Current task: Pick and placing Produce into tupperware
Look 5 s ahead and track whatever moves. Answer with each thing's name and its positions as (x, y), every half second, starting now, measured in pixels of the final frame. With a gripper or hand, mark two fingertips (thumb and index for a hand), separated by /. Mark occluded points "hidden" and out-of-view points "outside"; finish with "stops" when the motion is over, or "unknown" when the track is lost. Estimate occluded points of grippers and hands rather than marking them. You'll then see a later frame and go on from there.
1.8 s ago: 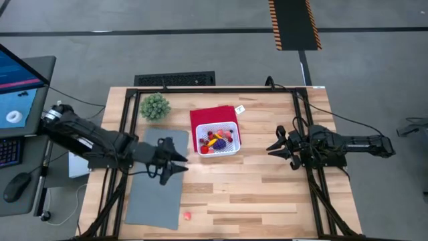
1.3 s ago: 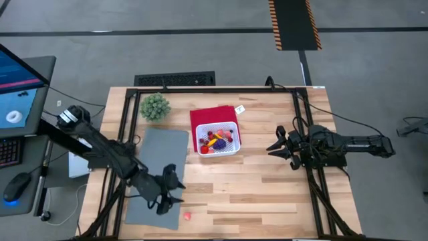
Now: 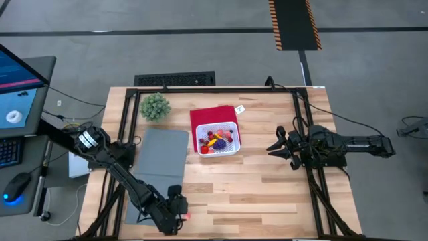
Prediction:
small pink peach: (187, 216) (187, 216) (188, 212) (189, 206) (190, 196) (178, 177) (166, 161) (159, 145) (152, 126) (157, 125) (169, 127)
robot's left gripper: (187, 208)/(186, 220) (189, 209)/(188, 221) (189, 211)/(188, 222) (190, 210)/(190, 215) (191, 194)/(191, 200) (179, 170)/(181, 176) (167, 158)/(169, 164) (162, 146)/(163, 151) (155, 125)/(156, 127) (157, 123)/(159, 128) (168, 122)/(172, 127)

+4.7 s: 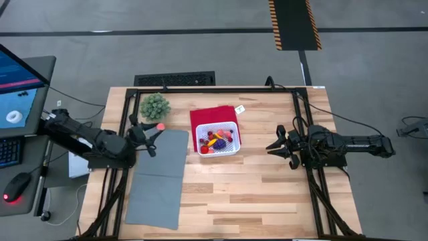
small pink peach: (160, 127) (175, 127) (187, 132) (199, 137) (206, 141) stops
robot's left gripper: (161, 124)/(164, 129) (175, 123)/(178, 128) (204, 128)/(206, 133) (209, 140)/(209, 145) (208, 137)/(209, 142) (207, 129)/(209, 141) (204, 126)/(203, 142) (173, 133)/(171, 149) (168, 144)/(165, 159) (169, 149)/(166, 164) (166, 146)/(164, 161)
robot's right gripper: (267, 152)/(266, 148) (267, 153)/(266, 149) (267, 152)/(266, 149) (267, 153)/(266, 149) (267, 153)/(266, 149) (267, 152)/(266, 149) (273, 149)/(271, 145) (278, 147)/(276, 143) (276, 156)/(275, 151) (275, 160)/(274, 156) (272, 158)/(271, 153)

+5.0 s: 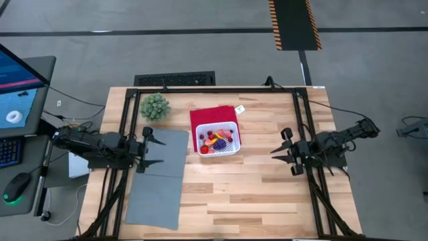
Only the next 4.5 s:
human hand: outside outside outside outside outside outside outside outside (3, 205)/(10, 201) (8, 182)/(21, 179)
robot's left gripper: (166, 146)/(164, 161) (166, 131)/(168, 145) (168, 130)/(169, 144) stops
robot's right gripper: (272, 158)/(271, 153) (268, 141)/(268, 136) stops

